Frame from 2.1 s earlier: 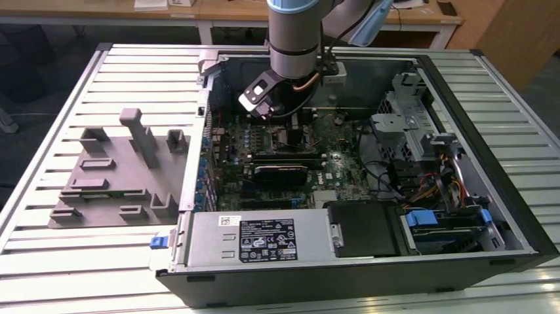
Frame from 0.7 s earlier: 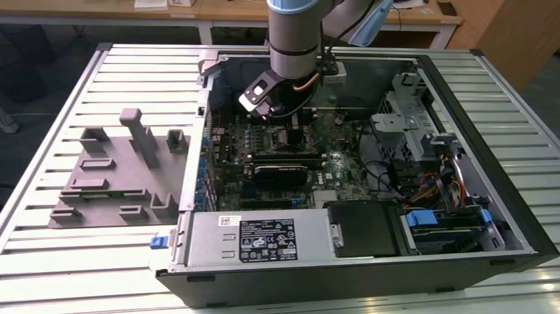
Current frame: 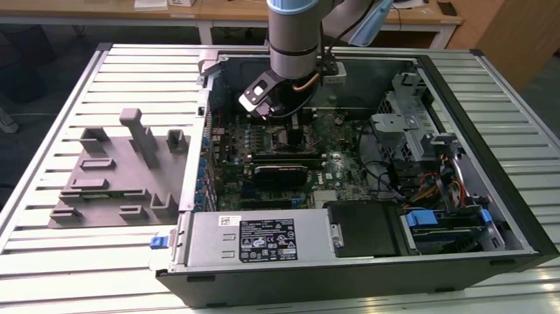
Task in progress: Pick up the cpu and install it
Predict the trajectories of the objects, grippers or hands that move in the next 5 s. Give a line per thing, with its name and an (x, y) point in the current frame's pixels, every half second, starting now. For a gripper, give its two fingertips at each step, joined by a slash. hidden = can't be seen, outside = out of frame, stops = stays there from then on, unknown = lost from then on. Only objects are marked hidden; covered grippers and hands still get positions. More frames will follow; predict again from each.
gripper: (292, 148)/(291, 133) (292, 149)/(291, 131) (292, 149)/(291, 131) (293, 146)/(291, 128) (293, 143)/(292, 125) (294, 139)/(292, 122) (294, 136)/(292, 118) (295, 133)/(293, 115) stops

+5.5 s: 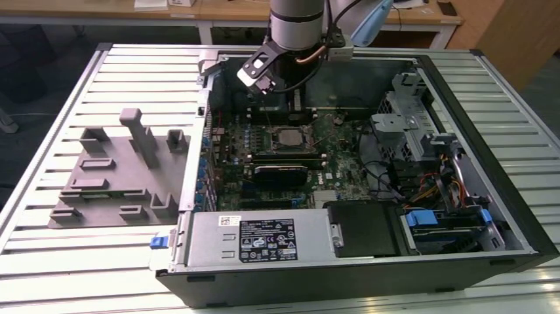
gripper: (294, 127)/(293, 122) (294, 124)/(294, 124) (294, 124)/(294, 124) (294, 124)/(294, 124) (294, 124)/(294, 124) (294, 123)/(294, 123) (294, 120)/(294, 120) (295, 117)/(295, 117) stops

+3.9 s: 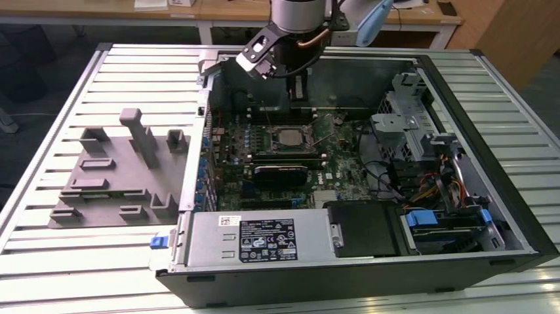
gripper: (295, 115)/(295, 114) (295, 115)/(295, 114) (296, 114)/(296, 114) (299, 114)/(299, 114) (303, 114)/(303, 114) (308, 114)/(308, 114) (312, 114)/(312, 114) (316, 114)/(316, 114) (321, 114)/(320, 114) (325, 114)/(325, 114) (329, 114)/(329, 114)

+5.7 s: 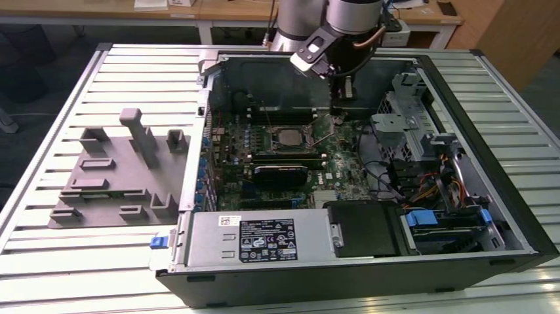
gripper: (335, 114)/(335, 114) (340, 114)/(340, 114) (345, 114)/(345, 114) (345, 114)/(345, 114) (345, 115)/(345, 115) (345, 117)/(345, 116) (344, 119)/(344, 118) (344, 120)/(343, 120) stops

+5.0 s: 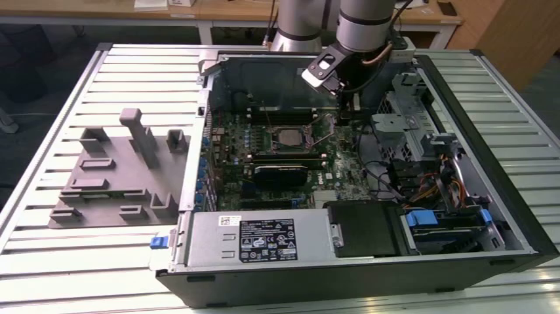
gripper: (342, 124)/(342, 124) (342, 124)/(342, 124) (341, 124)/(341, 124) (340, 124)/(340, 124) (339, 124)/(339, 124) (338, 124)/(338, 124) (336, 124)/(336, 124) (334, 125)/(334, 124) (330, 125)/(330, 124) (327, 125)/(327, 124) (323, 125)/(323, 124)

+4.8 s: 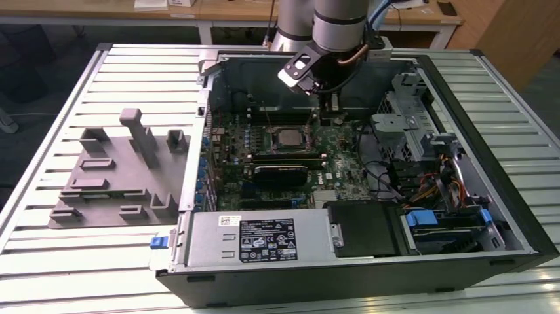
metal CPU socket cover: (312, 126) (310, 126) (308, 126) (306, 126) (304, 126) (303, 126) (302, 126) (299, 129) (294, 134) stops
gripper: (325, 125)/(325, 124) (322, 125)/(322, 124) (318, 125)/(318, 124) (315, 125)/(315, 124) (311, 125)/(311, 124) (309, 125)/(309, 124) (308, 125)/(308, 125) (306, 127)/(306, 127) (305, 128)/(305, 128) (303, 129)/(303, 129) (301, 130)/(301, 130)

